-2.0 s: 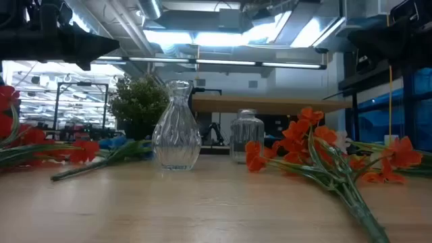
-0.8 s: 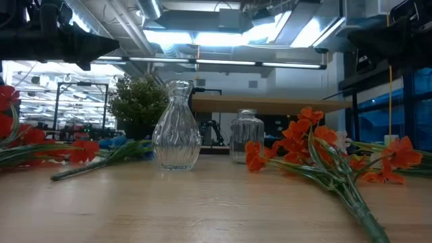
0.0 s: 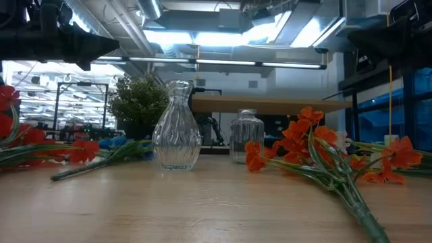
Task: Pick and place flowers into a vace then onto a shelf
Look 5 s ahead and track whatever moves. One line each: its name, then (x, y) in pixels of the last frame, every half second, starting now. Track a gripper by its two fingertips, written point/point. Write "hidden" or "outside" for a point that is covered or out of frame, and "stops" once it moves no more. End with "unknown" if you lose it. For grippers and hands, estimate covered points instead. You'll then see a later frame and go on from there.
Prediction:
robot's left gripper: (120, 45)/(120, 45) (120, 45)/(120, 45) (120, 45)/(120, 45) (120, 45)/(120, 45) (119, 59)/(119, 59) (123, 68)/(123, 68) (135, 61)/(135, 61) (149, 69)/(149, 69) (149, 59)/(149, 59) stops
robot's right gripper: (351, 39)/(351, 39) (351, 39)/(351, 39) (351, 39)/(351, 39) (351, 39)/(351, 39) (351, 39)/(350, 40) (337, 49)/(337, 49) (315, 56)/(315, 56) (308, 53)/(308, 53) (323, 46)/(323, 46) (338, 19)/(338, 19) (359, 38)/(359, 38)

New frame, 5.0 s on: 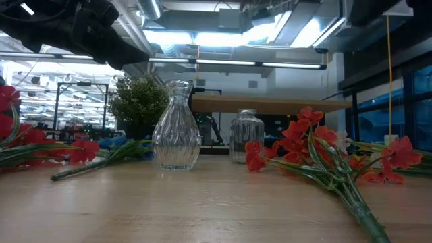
orange flower bunch: (329, 162) (329, 162) (329, 162) (329, 162) (329, 162) (329, 162) (329, 162) (328, 163) (319, 157) (318, 85) (318, 34)
robot's right gripper: (359, 38)/(359, 38) (348, 72)/(350, 74) (333, 65)/(363, 85) (333, 92)/(389, 117) (307, 153)/(374, 178) (300, 182)/(366, 204) (301, 185)/(348, 200) (329, 196)/(349, 201) (350, 180)/(352, 180) (363, 85)/(365, 85) (362, 44)/(362, 44)

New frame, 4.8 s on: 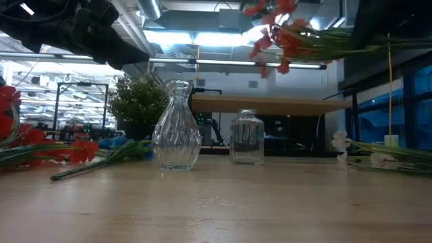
orange flower bunch: (320, 39) (315, 27) (306, 35) (289, 26) (273, 19) (264, 18) (254, 23) (244, 28) (237, 40) (237, 50) (238, 57)
robot's right gripper: (359, 56)/(360, 57) (355, 50)/(355, 50) (314, 56)/(314, 56) (289, 31)/(289, 32) (273, 17)/(273, 17) (264, 17)/(264, 18) (243, 22)/(243, 22) (241, 37)/(241, 37) (235, 51)/(235, 52) (237, 59)/(237, 60) (237, 70)/(238, 70)

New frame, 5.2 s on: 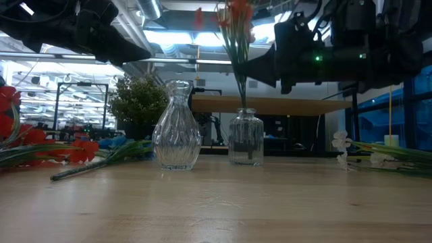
orange flower bunch: (238, 59) (235, 63) (229, 72) stops
robot's right gripper: (237, 73)/(237, 74) (236, 75)/(238, 78) (235, 72)/(239, 77) (242, 64)/(246, 71) (272, 53)/(273, 62) (308, 54)/(308, 56) (369, 57)/(369, 58) outside outside outside outside

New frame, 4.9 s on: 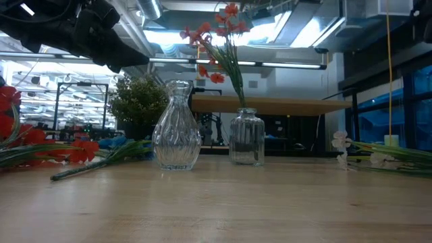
white flower bunch: (394, 155) (394, 155) (394, 155) (394, 155) (393, 155) (394, 149) (380, 112) (361, 72) (350, 62) (328, 42) (312, 40)
robot's right gripper: outside outside outside outside outside outside (423, 127)/(426, 128) (375, 75)/(377, 76) (357, 81)/(358, 82) (330, 57)/(330, 57) (315, 66)/(315, 66)

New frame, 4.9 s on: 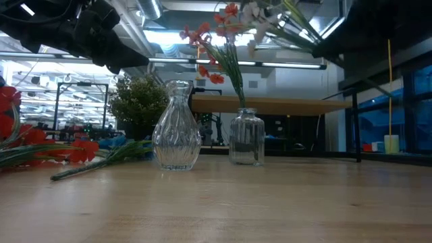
white flower bunch: (312, 44) (313, 24) (306, 15) (292, 9) (275, 9) (268, 11) (252, 16) (242, 26) (240, 37) (241, 41) (239, 50)
robot's left gripper: (149, 62)/(149, 62) (150, 65)/(150, 65) (150, 66)/(150, 66) (150, 66)/(150, 66) (150, 67)/(150, 67) (150, 67)/(149, 67) (149, 69)/(149, 69) stops
robot's right gripper: (315, 61)/(315, 61) (315, 35)/(315, 36) (309, 15)/(308, 16) (280, 13)/(279, 13) outside outside (240, 17)/(240, 17) (236, 31)/(236, 31) (234, 40)/(234, 40) (239, 47)/(239, 48) (238, 57)/(238, 57)

